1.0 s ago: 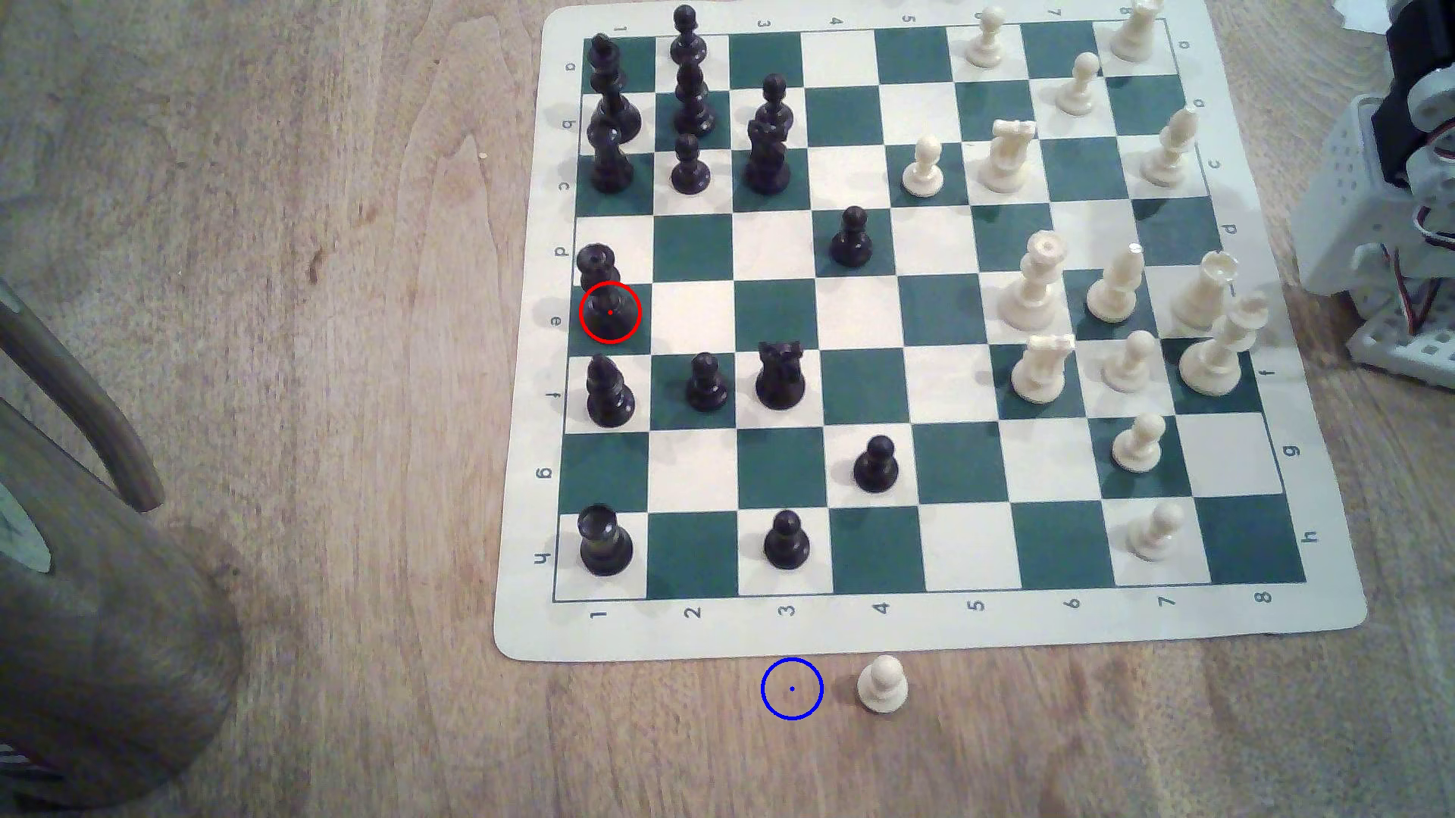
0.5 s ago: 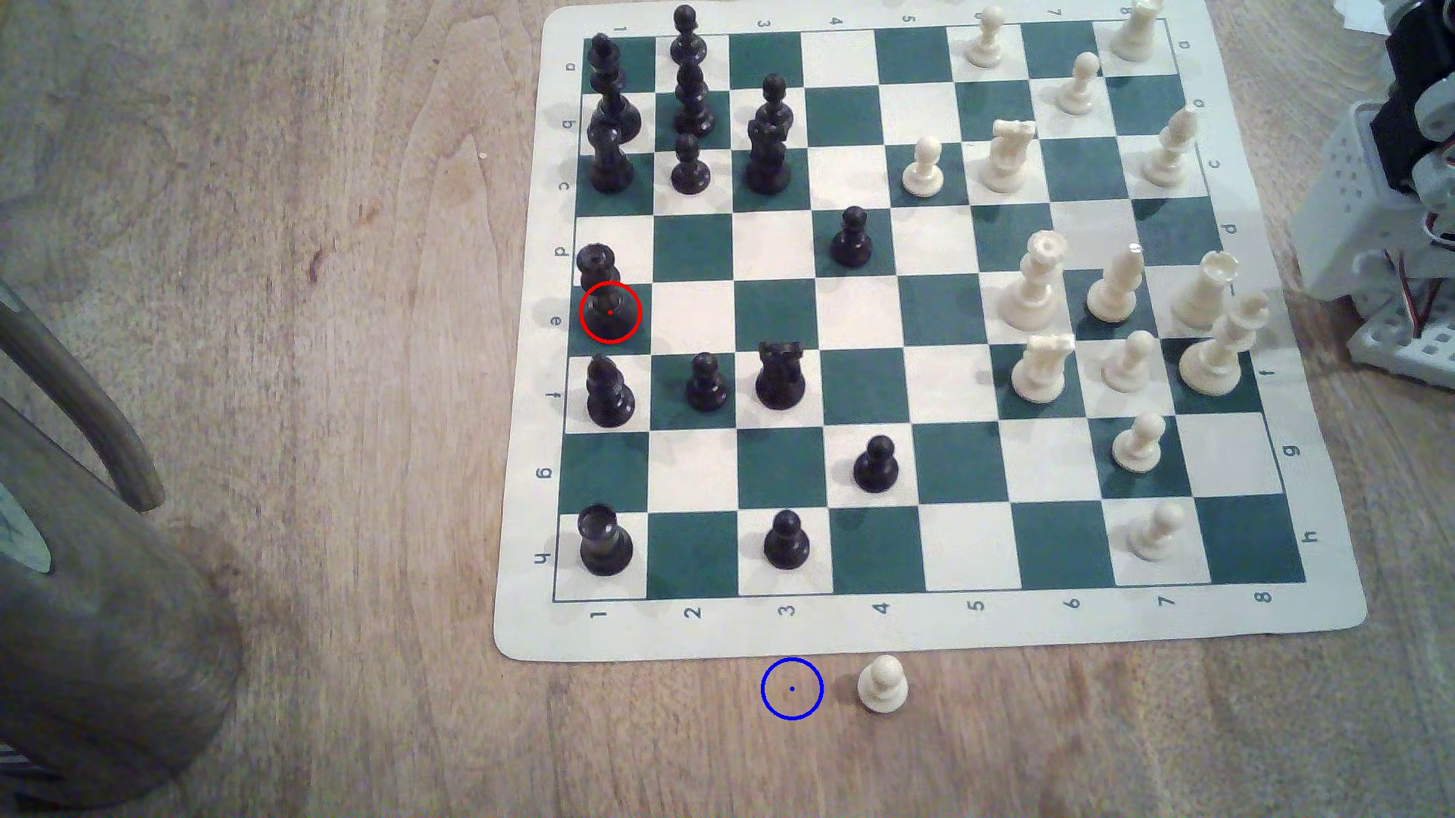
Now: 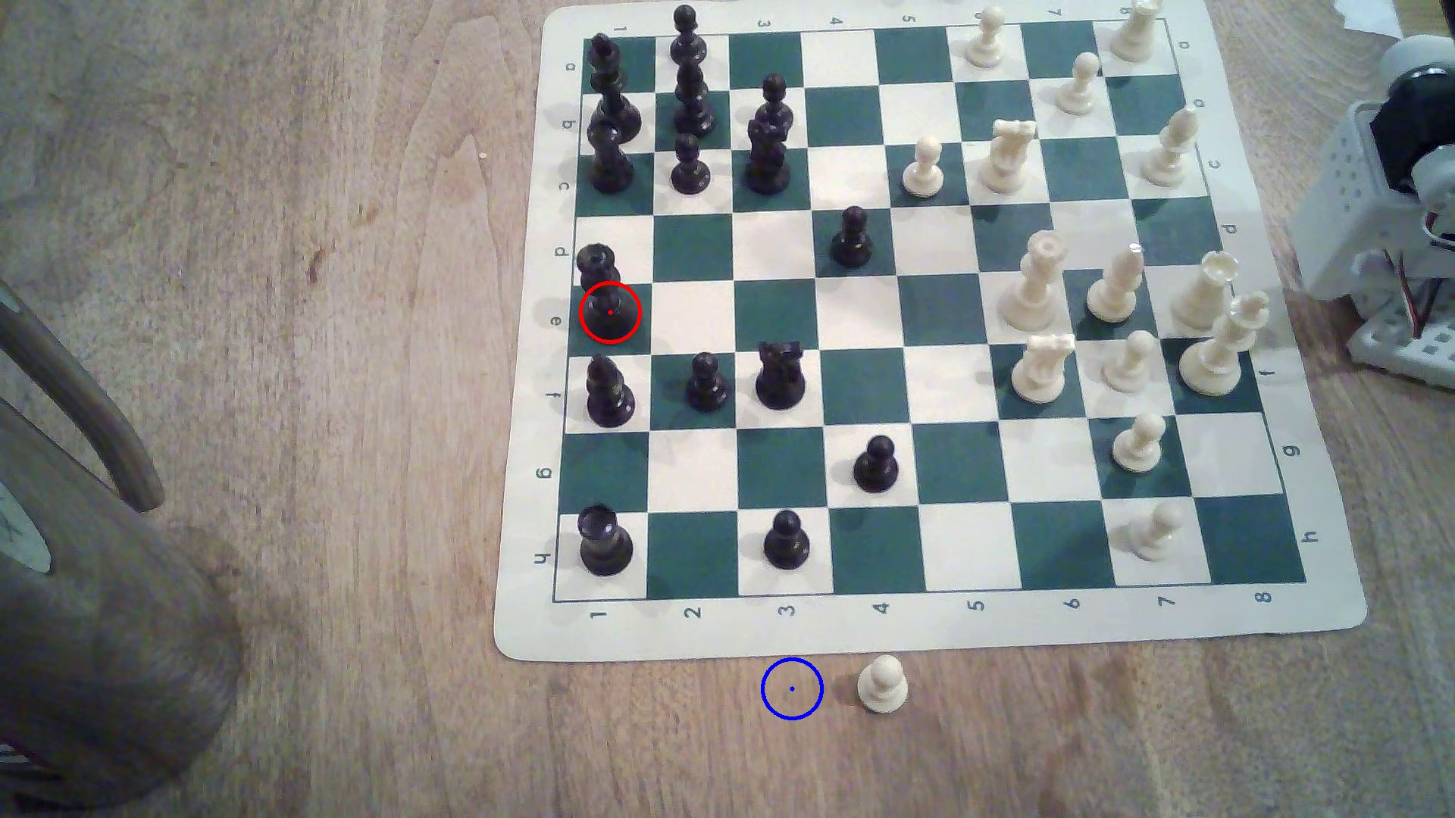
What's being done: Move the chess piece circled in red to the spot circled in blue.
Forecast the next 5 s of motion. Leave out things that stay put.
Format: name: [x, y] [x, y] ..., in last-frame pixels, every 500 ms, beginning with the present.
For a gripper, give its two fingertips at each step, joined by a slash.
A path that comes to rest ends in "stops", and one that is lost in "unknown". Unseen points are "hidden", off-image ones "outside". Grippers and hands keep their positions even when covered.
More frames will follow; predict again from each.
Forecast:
gripper: outside outside outside [677, 111]/[677, 117] [607, 163]/[602, 215] [592, 187]/[582, 237] [594, 241]/[586, 290] [584, 258]/[576, 307] [583, 257]/[576, 301] [590, 266]/[582, 308] [590, 264]/[588, 279]

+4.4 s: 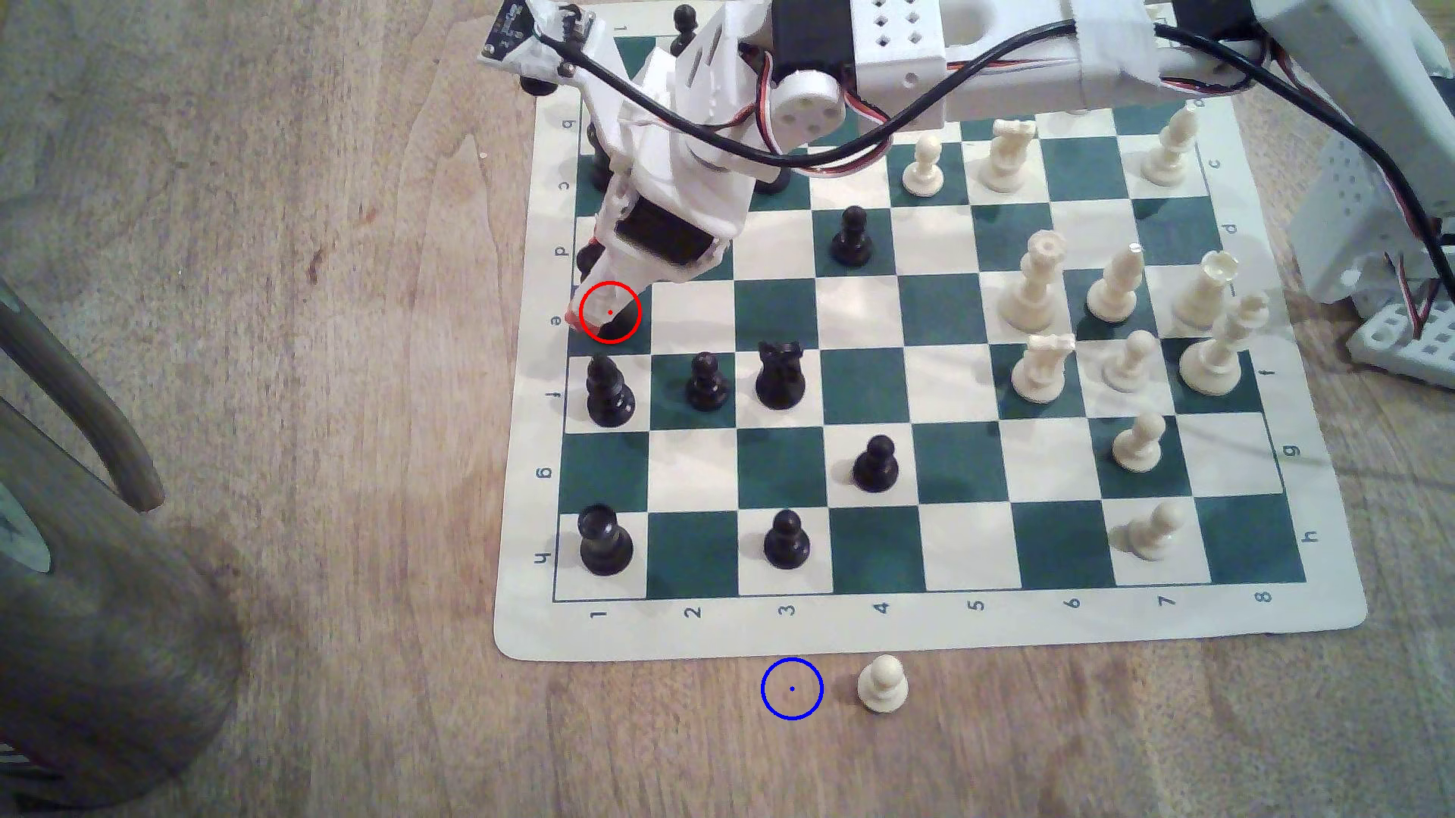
tall black chess piece: [605, 295] [605, 294] [605, 293] [610, 266] [720, 402] [818, 588] [789, 650] [766, 645] [772, 658] [778, 672] [782, 679]
gripper: [590, 266]/[582, 309] [590, 265]/[585, 295] [590, 264]/[588, 277] [573, 188]/[570, 203] [736, 413]/[741, 430] [789, 572]/[798, 590] [760, 631]/[768, 649] [737, 629]/[744, 647] [731, 652]/[739, 670] [750, 668]/[758, 686] [753, 667]/[763, 690]

